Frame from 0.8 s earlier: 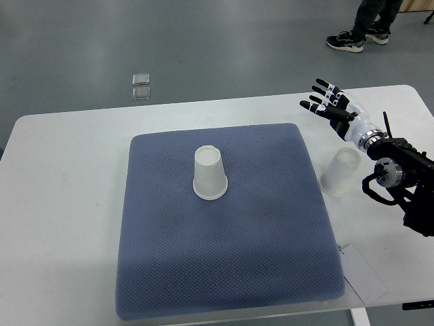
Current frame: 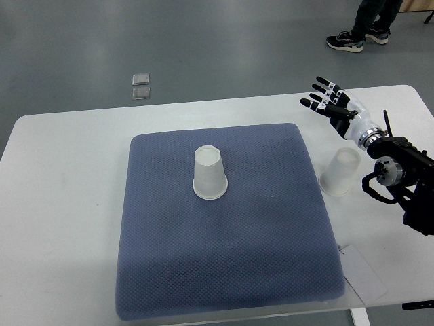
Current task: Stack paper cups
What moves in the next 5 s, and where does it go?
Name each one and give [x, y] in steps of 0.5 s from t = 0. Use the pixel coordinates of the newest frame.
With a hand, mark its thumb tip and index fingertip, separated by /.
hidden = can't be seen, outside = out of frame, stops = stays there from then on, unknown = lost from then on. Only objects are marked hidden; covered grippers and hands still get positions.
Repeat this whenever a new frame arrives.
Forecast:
white paper cup: [340, 173] [340, 173] [340, 173] [340, 173] [340, 173] [340, 173] [340, 173] [340, 173] [340, 173] [341, 172] [337, 144]
five-fingered robot hand: [316, 110]/[300, 101] [317, 106]/[301, 97] [322, 101]/[304, 93] [330, 102]/[310, 85] [341, 126]/[319, 77] [364, 161]/[328, 122] [359, 176]/[321, 141] [354, 181]/[321, 154] [352, 178]/[324, 158] [351, 175]/[328, 159] [346, 147]/[327, 132]

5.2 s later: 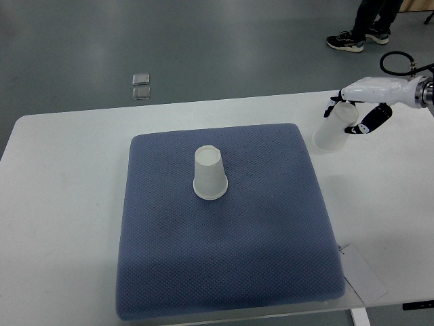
white paper cup: [335, 128] [299, 104] [254, 117] [210, 130] [210, 141] [211, 143] [210, 159] [209, 169] stops
five-fingered robot hand: [344, 130]/[325, 116] [310, 106]/[287, 93] [264, 116]/[239, 107] [219, 127]/[191, 122] [218, 138]/[190, 133] [220, 140]/[193, 135] [226, 150]/[180, 137] [242, 149]/[191, 133] [275, 131]/[237, 120] [308, 113]/[282, 106] [328, 103]/[310, 98]

